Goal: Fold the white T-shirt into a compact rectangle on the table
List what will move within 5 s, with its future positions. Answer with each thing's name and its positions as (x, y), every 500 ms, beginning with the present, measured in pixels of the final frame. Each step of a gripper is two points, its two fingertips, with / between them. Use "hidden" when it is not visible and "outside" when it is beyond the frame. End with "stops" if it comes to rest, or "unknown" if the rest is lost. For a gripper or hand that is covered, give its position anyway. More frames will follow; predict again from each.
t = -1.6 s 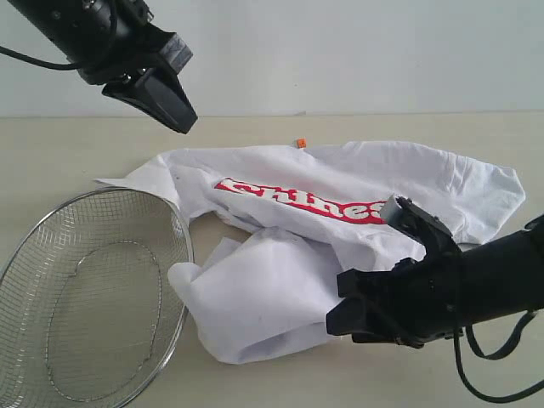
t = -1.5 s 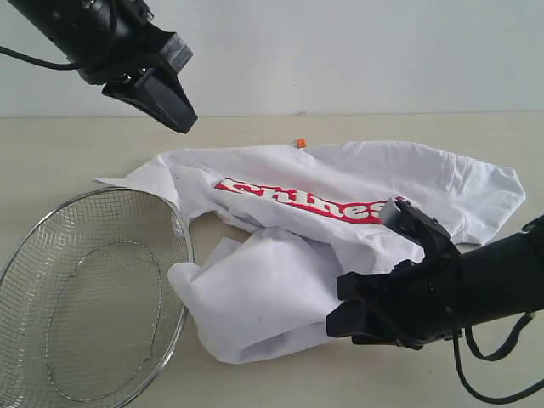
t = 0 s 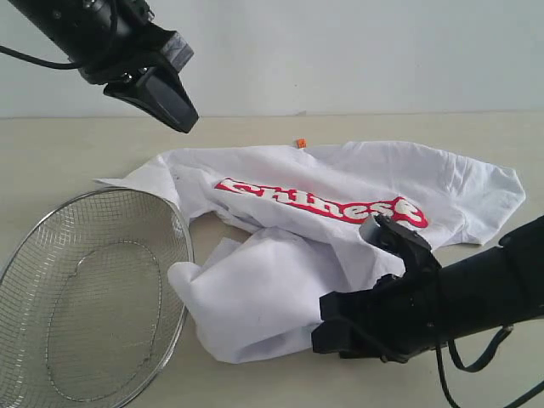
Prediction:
robot's right gripper: (309, 341)/(335, 348) (312, 337)/(340, 344) (310, 334)/(340, 342) (305, 340)/(336, 346) (322, 344)/(328, 345) (336, 346)/(336, 346) (329, 335)/(350, 338) (311, 339)/(347, 346) (306, 337)/(341, 344) (297, 345)/(330, 354) (319, 353)/(319, 353)

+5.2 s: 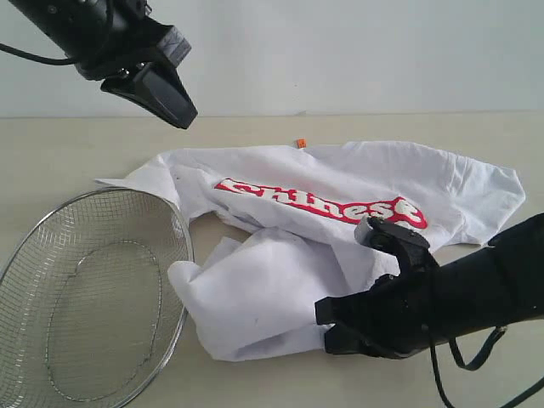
white T-shirt: (323, 233) (323, 233) (323, 233) (323, 233) (322, 232) (324, 233) (329, 234) (335, 240) (341, 247) (347, 256) (355, 263)
robot's left gripper: (191, 122)/(194, 122) (191, 122)/(194, 122) (190, 122)/(193, 123) (189, 122)/(192, 123) (189, 122)/(192, 123) (189, 122)/(192, 123) (187, 122)/(190, 123) (171, 109)/(173, 110) (152, 74)/(155, 75) (147, 66)/(150, 67) (147, 66)/(150, 67)
robot's right gripper: (326, 344)/(326, 344) (337, 312)/(337, 312) (321, 326)/(356, 327) (297, 339)/(331, 347) (315, 343)/(315, 343) (329, 332)/(329, 332) (358, 316)/(358, 316) (425, 291)/(425, 291) (463, 288)/(463, 288) (489, 324)/(489, 324) (532, 372)/(532, 371)

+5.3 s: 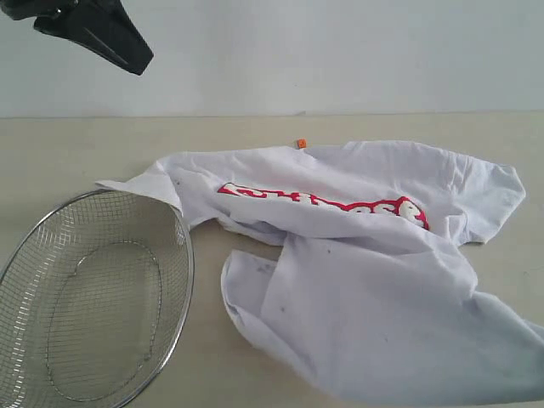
white T-shirt: (360, 265) (361, 260) (362, 255) (362, 252) (362, 252) (362, 252) (362, 253) (357, 256) (347, 261) (340, 264) (336, 266)
robot's left gripper: (147, 66)/(150, 67) (147, 66)/(150, 67) (146, 66)/(149, 67) (86, 102)/(89, 104) (65, 158)/(68, 160) stops
robot's right gripper: outside outside outside (300, 347)/(339, 325) (209, 315)/(245, 296) (231, 334)/(265, 315) (253, 341)/(253, 341) (228, 382)/(228, 382) outside outside outside

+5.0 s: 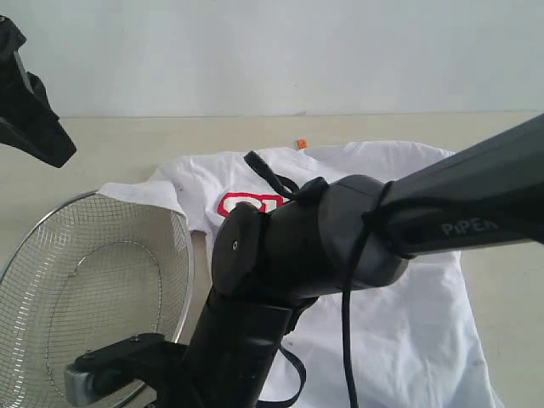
white T-shirt: (336, 266) (336, 266) (336, 266) (336, 266) (336, 266) (339, 266) (341, 266) (345, 266) (351, 265) (355, 263) (355, 263)
robot's left gripper: (67, 157)/(70, 159) (67, 157)/(70, 159) (67, 157)/(70, 159) (75, 157)/(78, 159) (77, 157)/(80, 159) (77, 157)/(80, 159) (77, 157)/(80, 159) (77, 157)/(80, 159) (77, 157)/(80, 159) (78, 157)/(80, 159) (126, 140)/(129, 142)
robot's right gripper: outside outside (392, 323)/(432, 318) (484, 179)/(495, 182) (469, 188)/(478, 190) (468, 209)/(476, 210) (479, 211)/(480, 211) (497, 197)/(497, 197) (516, 193)/(516, 193) (504, 173)/(504, 173) (461, 98)/(461, 98)

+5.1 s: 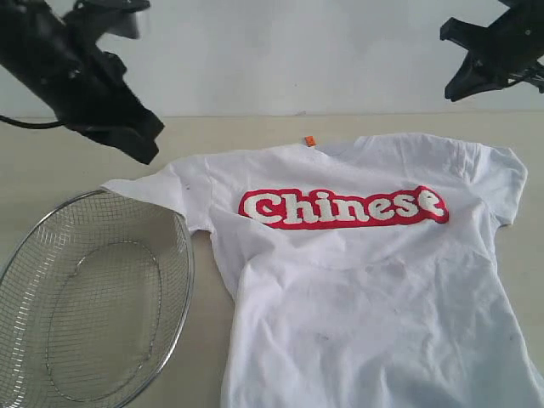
wire mesh basket: (92, 303) (92, 303) (92, 303) (92, 303) (92, 303) (78, 299) (42, 291) (37, 290) stops
robot's left gripper: (147, 155)/(150, 157) (181, 163)/(184, 164) (175, 172)/(177, 173) (147, 134)/(150, 134) (38, 125)/(41, 124) (16, 180)/(20, 180) (10, 172)/(13, 171) (38, 157)/(41, 156) (146, 162)/(149, 162) (157, 185)/(160, 185) (149, 192)/(152, 192)
robot's right gripper: (448, 96)/(448, 96) (410, 236)/(410, 236) (408, 214)/(408, 214) (388, 212)/(388, 213) (256, 271)/(257, 271) (188, 291)/(188, 291) (114, 305)/(114, 305) (164, 265)/(164, 265) (243, 228)/(243, 228) (257, 215)/(258, 215) (260, 198)/(260, 198)

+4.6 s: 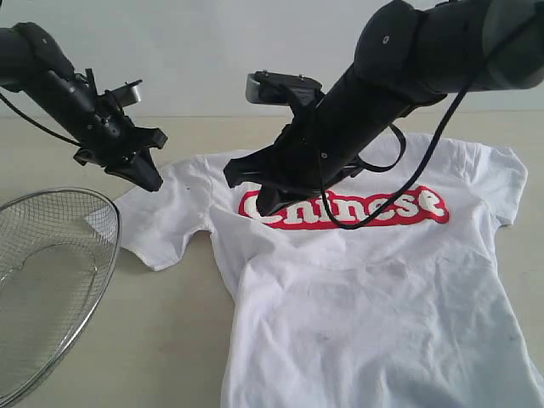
robot's left gripper: (157, 189)/(159, 189) (153, 198)/(155, 198) (158, 189)/(160, 189) (126, 160)/(128, 160) (155, 132)/(157, 132) (172, 134)/(174, 134) (175, 134)/(177, 134) (175, 134)/(177, 134) (175, 134)/(177, 134) (181, 135)/(183, 135) (177, 124)/(179, 124)
robot's right gripper: (257, 210)/(257, 210) (260, 196)/(260, 196) (263, 196)/(263, 196) (285, 187)/(285, 187) (380, 111)/(380, 112) (369, 161)/(369, 161) (374, 165)/(374, 165) (373, 155)/(373, 155) (372, 148)/(372, 148) (348, 97)/(348, 97) (267, 135)/(267, 135)

